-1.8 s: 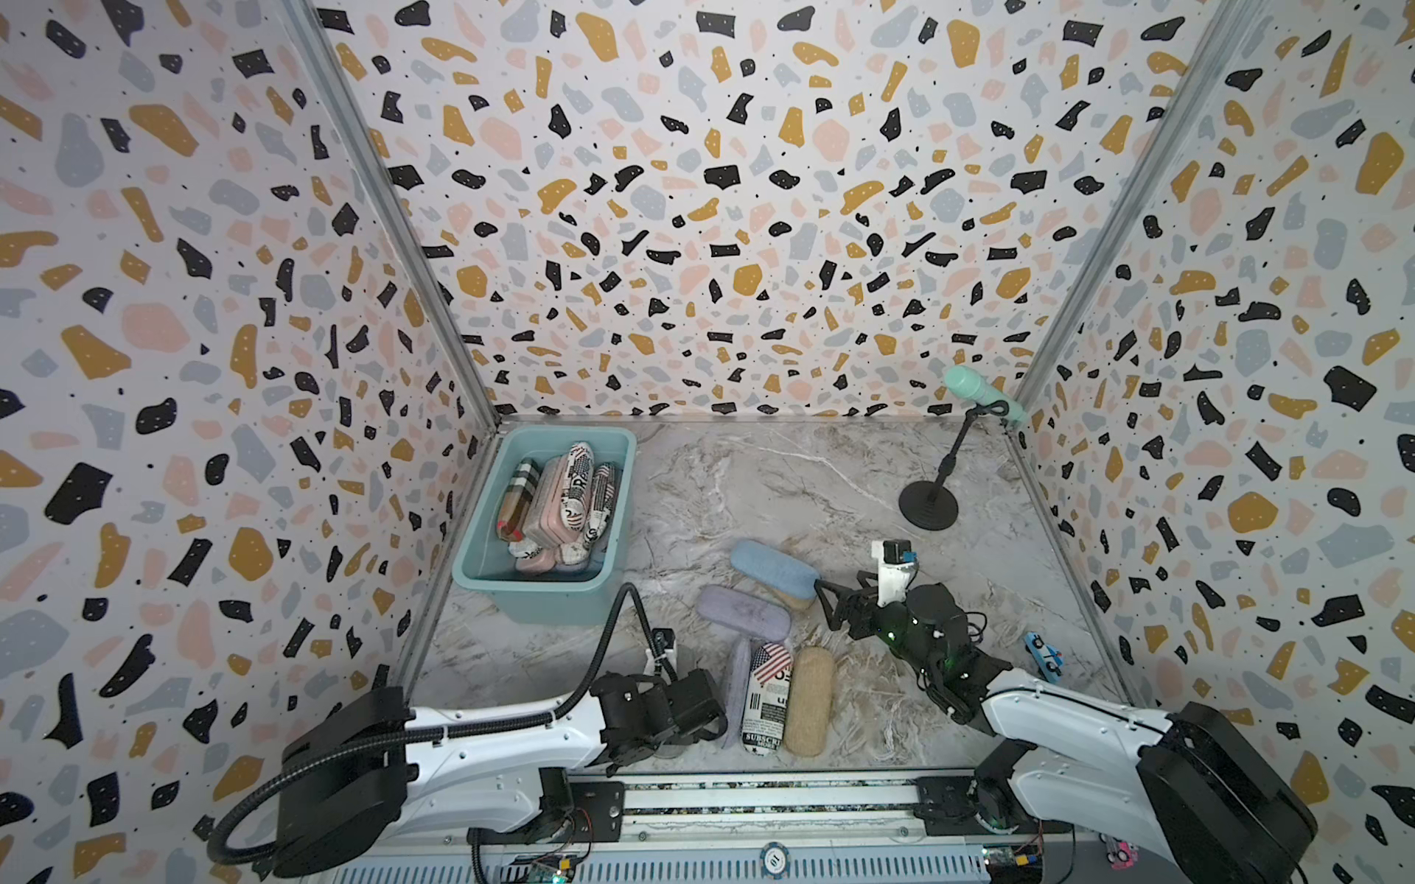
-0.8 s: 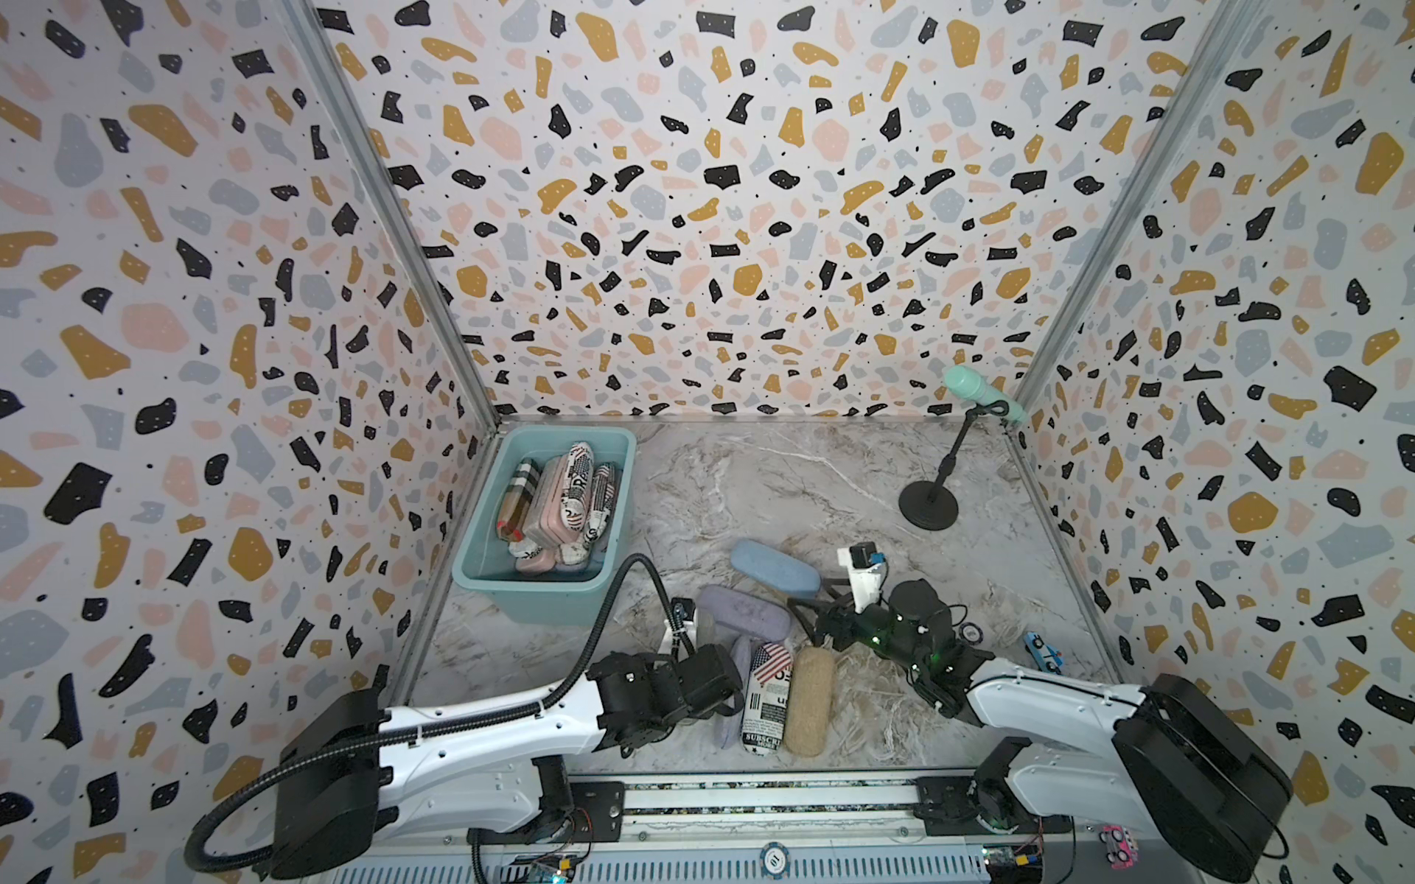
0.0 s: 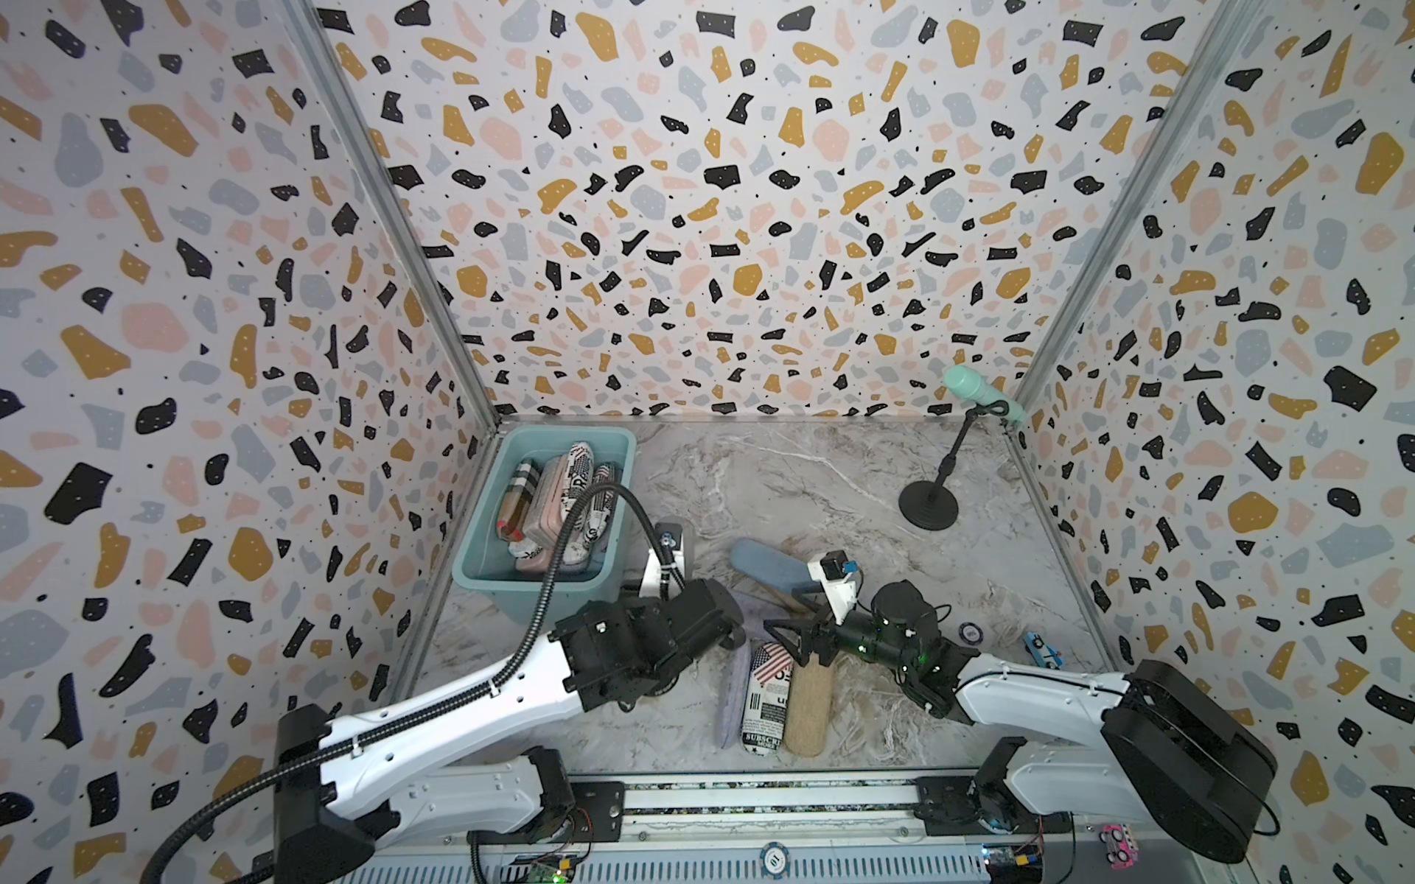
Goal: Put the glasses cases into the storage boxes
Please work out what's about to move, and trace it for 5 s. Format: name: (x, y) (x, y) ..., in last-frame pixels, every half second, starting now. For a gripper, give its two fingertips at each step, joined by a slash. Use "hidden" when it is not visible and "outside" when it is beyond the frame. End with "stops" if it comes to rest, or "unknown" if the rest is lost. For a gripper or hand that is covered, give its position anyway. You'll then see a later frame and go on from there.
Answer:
robot's left gripper: (647, 584)/(689, 586) (541, 506)/(584, 503) (505, 485)/(544, 481) (516, 475)/(556, 474) (517, 457)/(565, 453) (637, 482)/(681, 485) (695, 580)/(740, 589) (708, 624)/(755, 632) (711, 668)/(756, 673) (714, 683)/(752, 686) (718, 687)/(744, 689)
robot's right gripper: (765, 623)/(790, 594) (766, 620)/(792, 591) (767, 616)/(794, 587) (768, 615)/(795, 587) (768, 615)/(795, 586) (791, 589)/(827, 570) (809, 580)/(846, 572) stops

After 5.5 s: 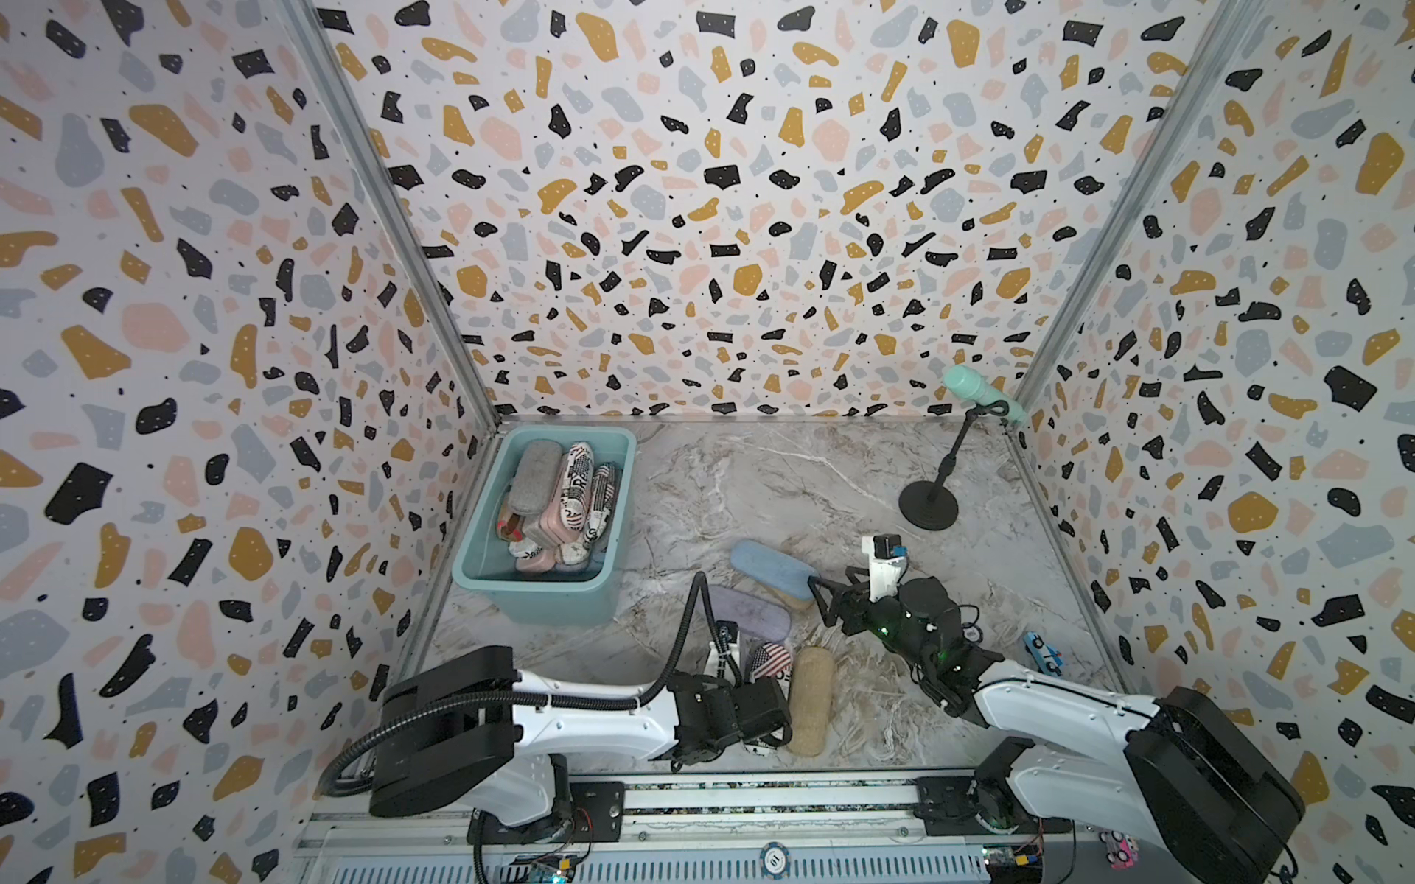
teal storage box: (548, 524) (548, 524) (548, 524) (548, 524) (548, 524) (548, 524) (550, 524) (586, 513) (626, 502) stops
gray glasses case: (533, 480) (533, 480) (533, 480) (533, 480) (533, 480) (533, 480) (534, 480) (570, 468) (610, 457) (621, 455) (621, 455)
slim lavender glasses case: (734, 692) hidden hidden hidden hidden hidden (615, 484) (645, 475) (681, 466) stops
robot's left gripper: (719, 690)/(741, 692) (709, 669)/(732, 670) (604, 542)/(630, 538) (564, 486)/(588, 485) (589, 476)/(617, 478) (581, 467)/(625, 466) (612, 542)/(640, 542) (647, 532)/(655, 532) (698, 514)/(710, 513) (668, 473)/(712, 467) (657, 541)/(693, 540)
robot's right gripper: (810, 577)/(844, 569) (797, 588)/(827, 574) (768, 617)/(794, 592) (770, 614)/(797, 590) (772, 609)/(801, 585) (772, 609)/(801, 585) (770, 613)/(799, 589) (771, 612)/(799, 589) (774, 606)/(804, 584) (791, 592)/(821, 574) (811, 565)/(846, 563)

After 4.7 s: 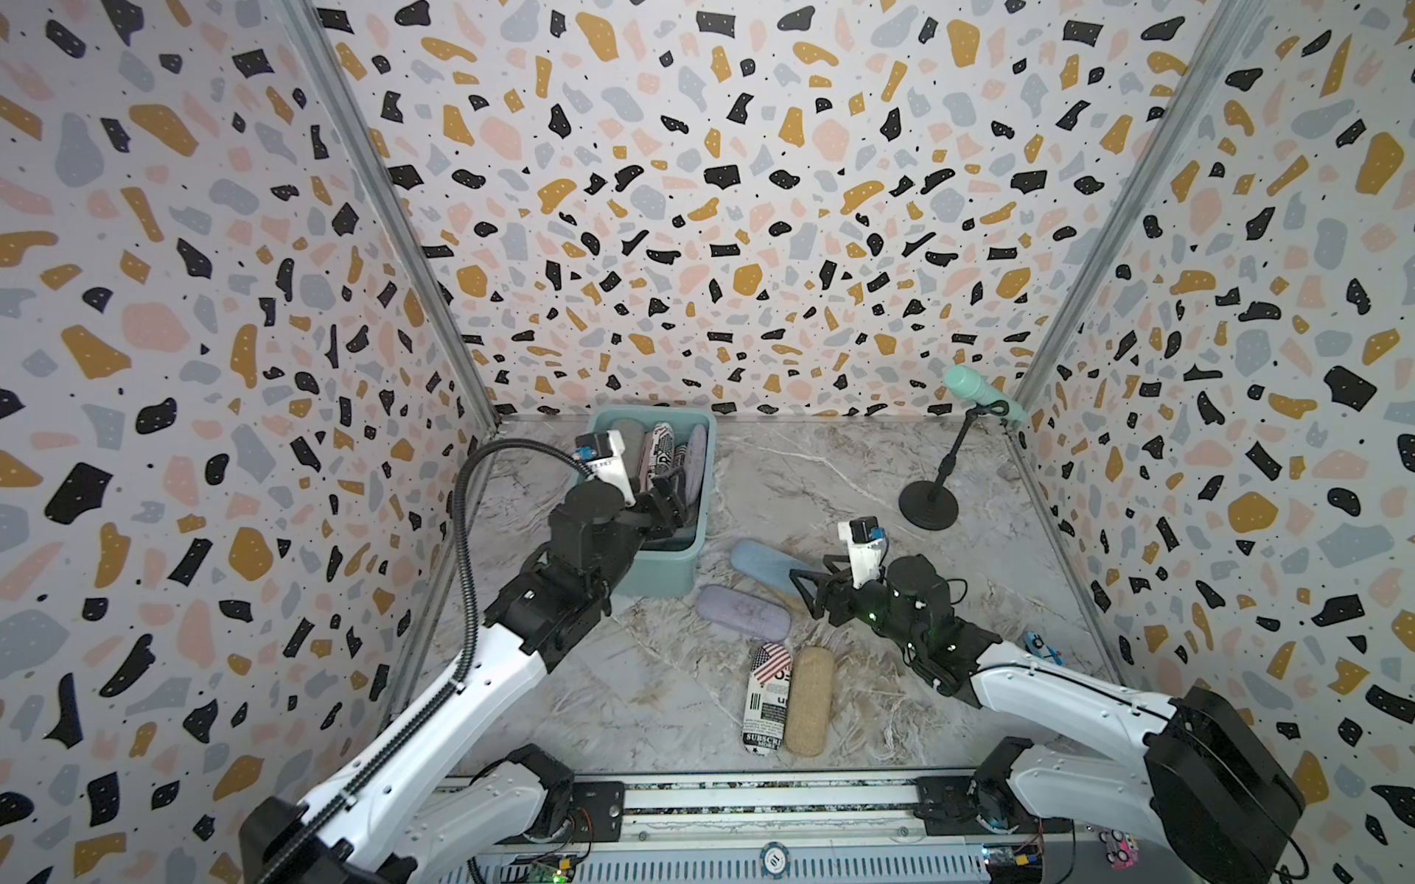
flag and newsprint glasses case: (767, 696) (767, 696) (767, 696) (767, 696) (767, 696) (762, 692) (754, 685) (750, 663) (743, 610) hidden hidden
robot's left gripper: (641, 480)/(683, 472) (671, 598)/(710, 599) (708, 672)/(752, 677) (752, 672)/(800, 683) (749, 684)/(793, 694) (745, 689)/(785, 699) (732, 677)/(769, 685) (735, 664)/(773, 671) (698, 570)/(740, 574) (559, 484)/(601, 484) (576, 493)/(613, 497)
robot's right gripper: (791, 572)/(821, 559) (814, 582)/(850, 582) (823, 637)/(864, 642) (836, 642)/(878, 649) (837, 655)/(878, 660) (835, 656)/(875, 658) (835, 652)/(874, 652) (815, 649)/(845, 642) (800, 647)/(823, 633) stops

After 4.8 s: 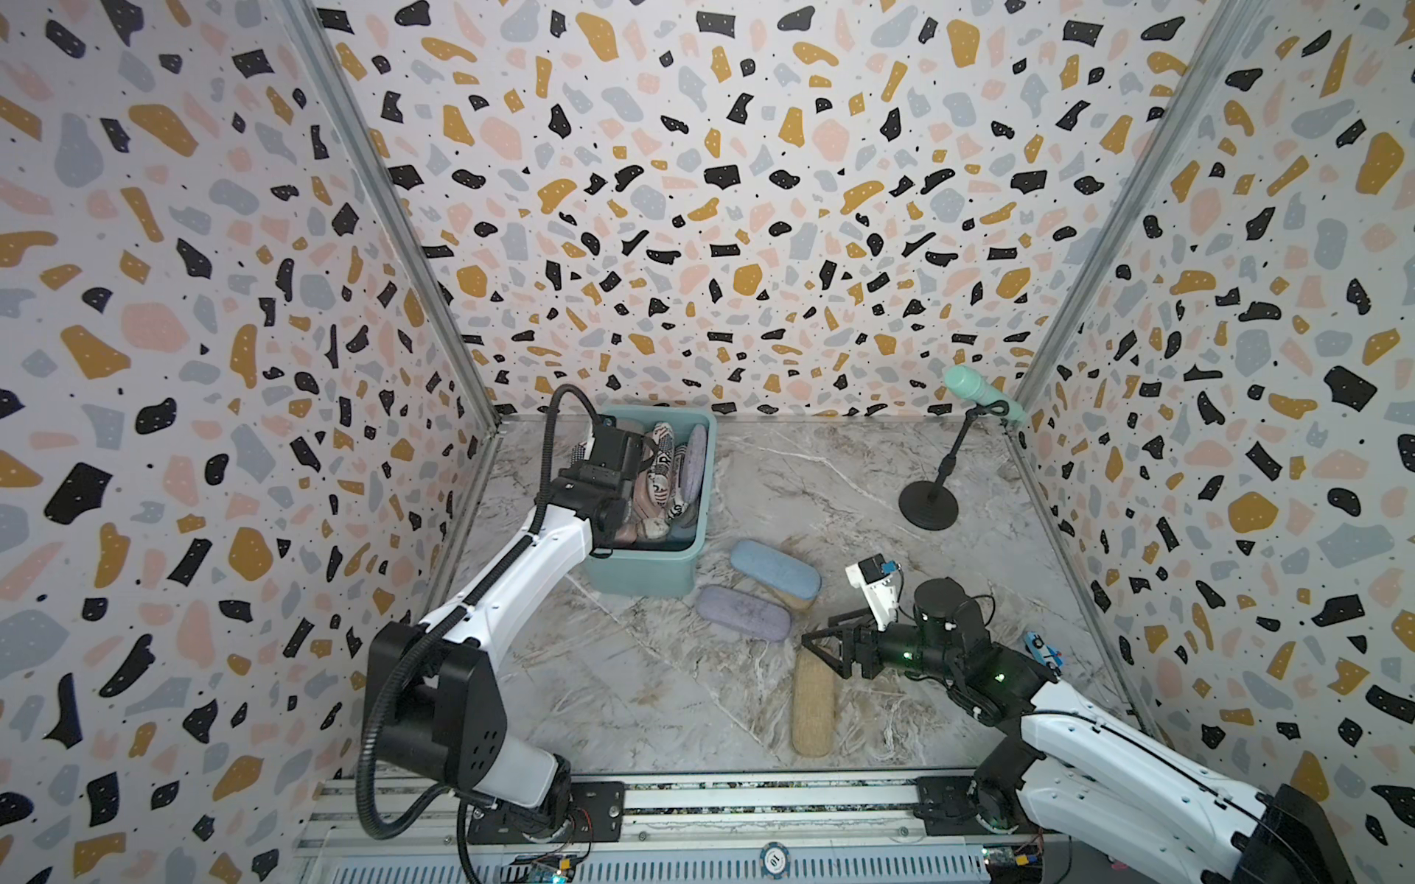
tan glasses case: (814, 701) (813, 701) (809, 700) (805, 699) (791, 699) (774, 701) (776, 701) (782, 701) (785, 701) (785, 701) hidden
robot's left gripper: (571, 487)/(609, 490) (569, 489)/(620, 494) (613, 414)/(662, 408) (644, 443)/(688, 438) (642, 441)/(687, 436) (708, 583)/(755, 586) (753, 679)/(810, 676) (756, 689)/(813, 691) (758, 690)/(802, 699) (737, 694)/(784, 711) (738, 693)/(786, 716)
robot's right gripper: (802, 640)/(826, 625) (811, 631)/(844, 623) (813, 646)/(852, 639) (794, 710)/(839, 699) (758, 704)/(796, 698) (809, 653)/(850, 654) (848, 644)/(894, 649) stops

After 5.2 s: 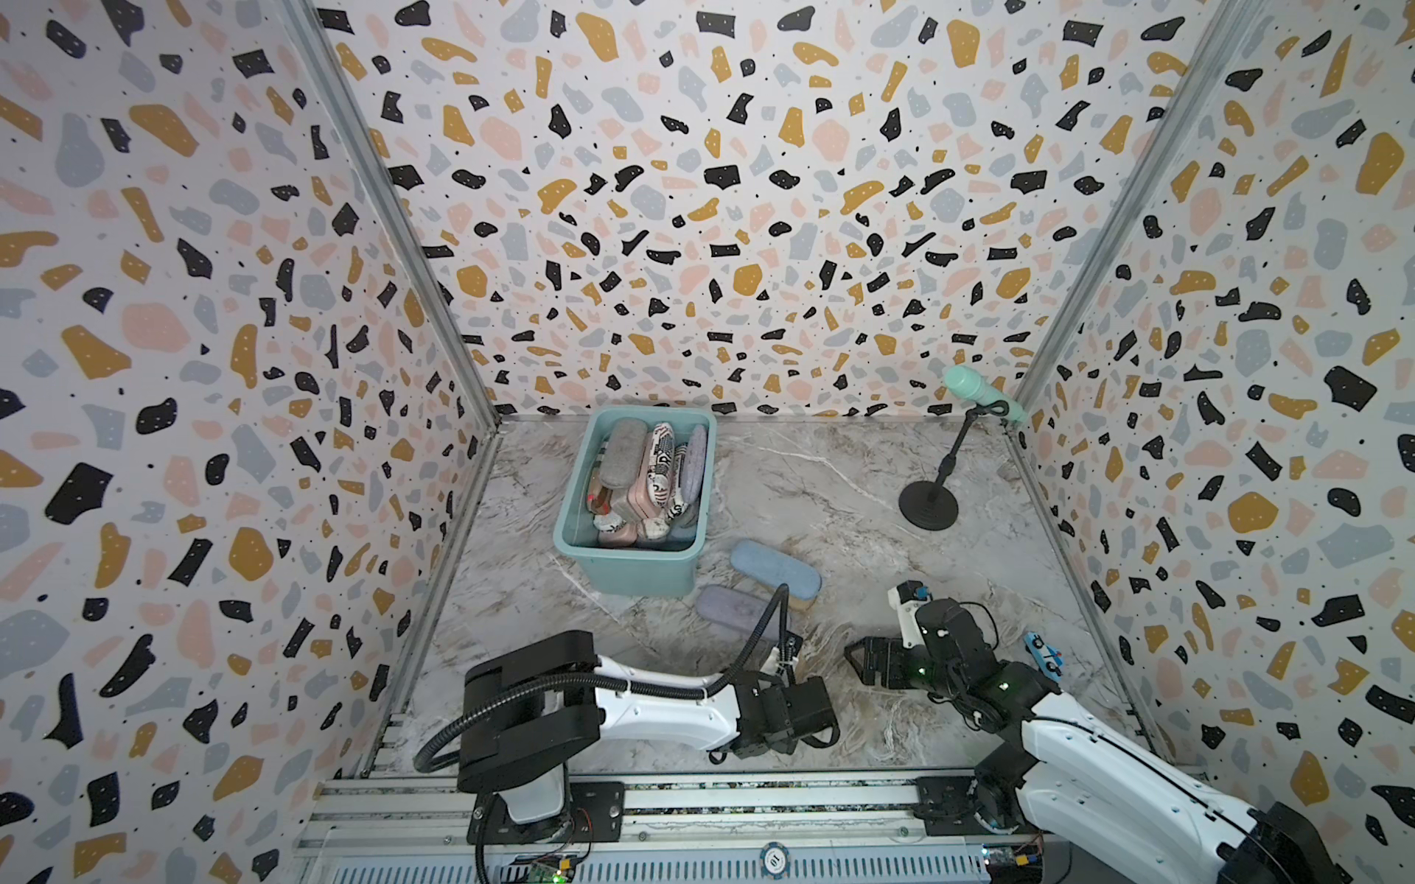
tan glasses case: hidden hidden hidden (690, 528) (618, 476) (615, 492) (615, 499) hidden hidden hidden (621, 524)
robot's left gripper: (743, 690)/(787, 713) (753, 688)/(786, 707) (757, 661)/(792, 681) (654, 537)/(696, 541) (601, 490)/(642, 484) (597, 509)/(633, 500) (606, 510)/(643, 500) (606, 511)/(651, 499) (593, 452)/(653, 434) (645, 434)/(700, 428) (646, 450)/(698, 446)
robot's right gripper: (844, 650)/(885, 652) (845, 649)/(884, 651) (845, 648)/(883, 650) (842, 640)/(880, 641) (835, 627)/(872, 628) (827, 631)/(864, 630) (826, 632)/(864, 631) (827, 632)/(864, 631) (828, 631)/(867, 628) (801, 596)/(842, 584) (774, 578)/(813, 560)

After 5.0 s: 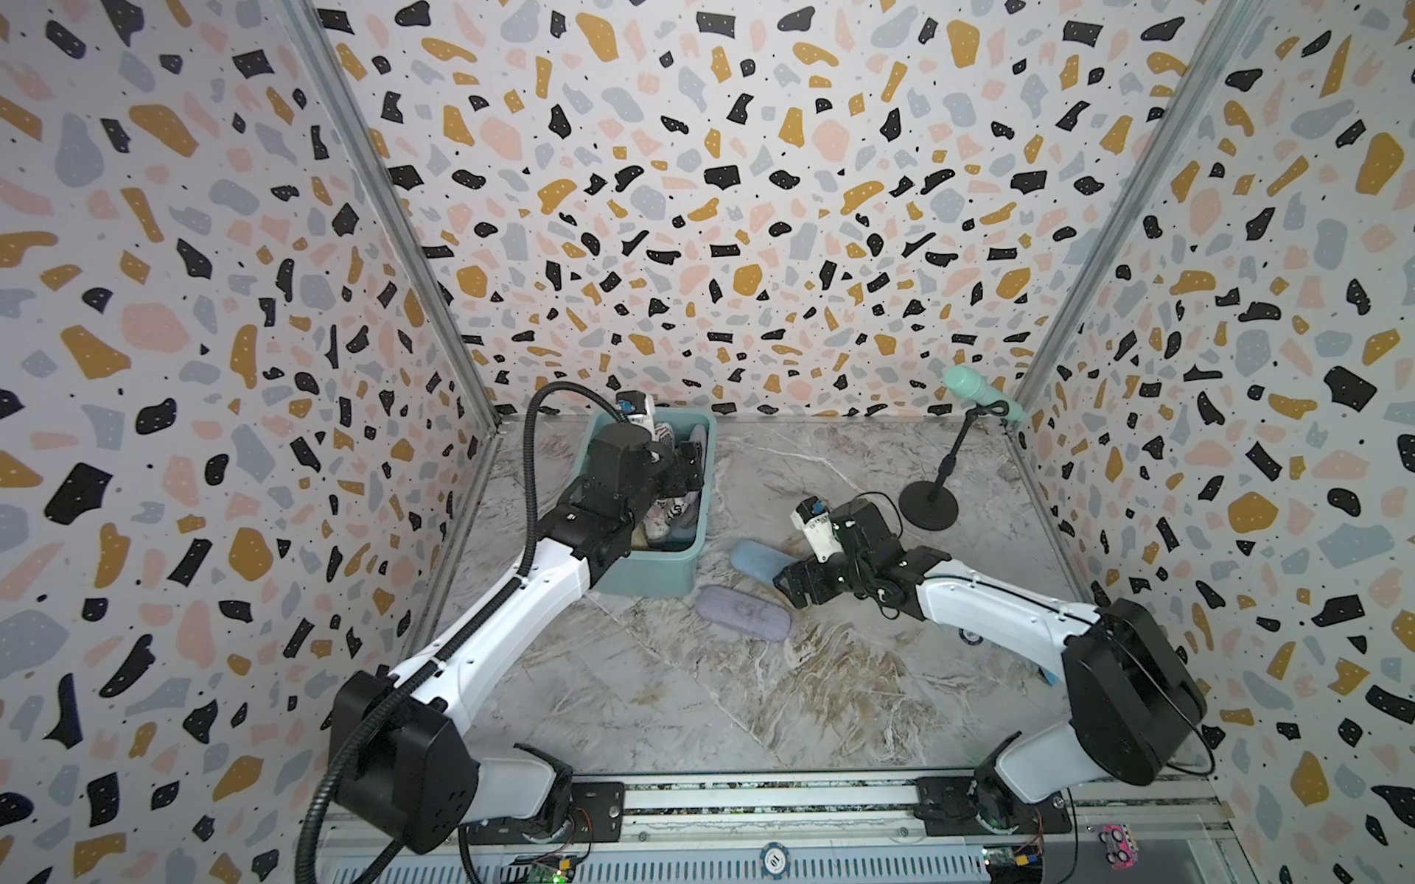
purple glasses case: (743, 612) (725, 623) (721, 625) (721, 625) (721, 625) (721, 625) (719, 625) stops
blue glasses case: (776, 568) (752, 580) stops
robot's left gripper: (646, 450)/(698, 446) (642, 449)/(694, 444) (652, 452)/(698, 448) (712, 508)/(758, 510) (695, 624)/(750, 617) (702, 629)/(759, 620) (698, 633)/(749, 626) (675, 638)/(724, 634) (684, 635)/(740, 637) (692, 637)/(733, 639) (693, 631)/(729, 635)
robot's right gripper: (774, 578)/(813, 560) (738, 605)/(770, 584) (763, 601)/(797, 584) (816, 597)/(855, 591) (818, 604)/(859, 598) stops

